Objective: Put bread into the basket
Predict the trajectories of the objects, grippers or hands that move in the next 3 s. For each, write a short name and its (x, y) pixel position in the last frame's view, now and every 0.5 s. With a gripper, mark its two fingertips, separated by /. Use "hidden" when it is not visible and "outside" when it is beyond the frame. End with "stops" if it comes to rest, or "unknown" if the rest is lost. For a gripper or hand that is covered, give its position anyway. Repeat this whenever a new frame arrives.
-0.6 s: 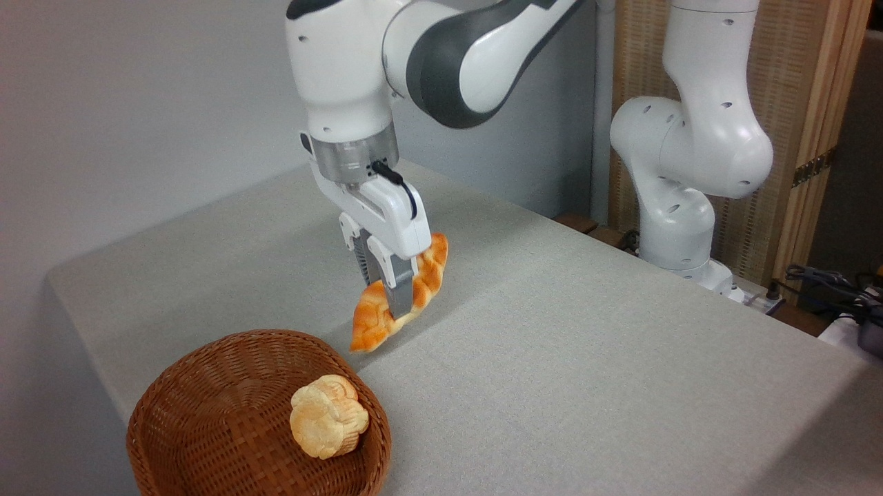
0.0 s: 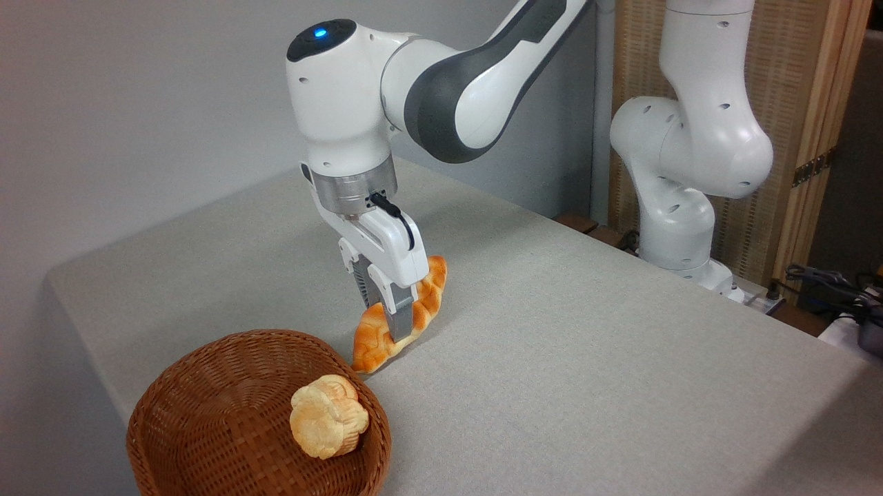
long braided bread: (400, 316) (366, 282) (319, 282) (276, 324) (268, 353) (261, 381) (257, 398)
robot gripper: (378, 321)/(402, 339) (344, 287)/(367, 305) (298, 284)/(320, 304) (260, 304)/(285, 328) (265, 286)/(298, 315) (270, 267)/(311, 301) (273, 256)/(319, 293)

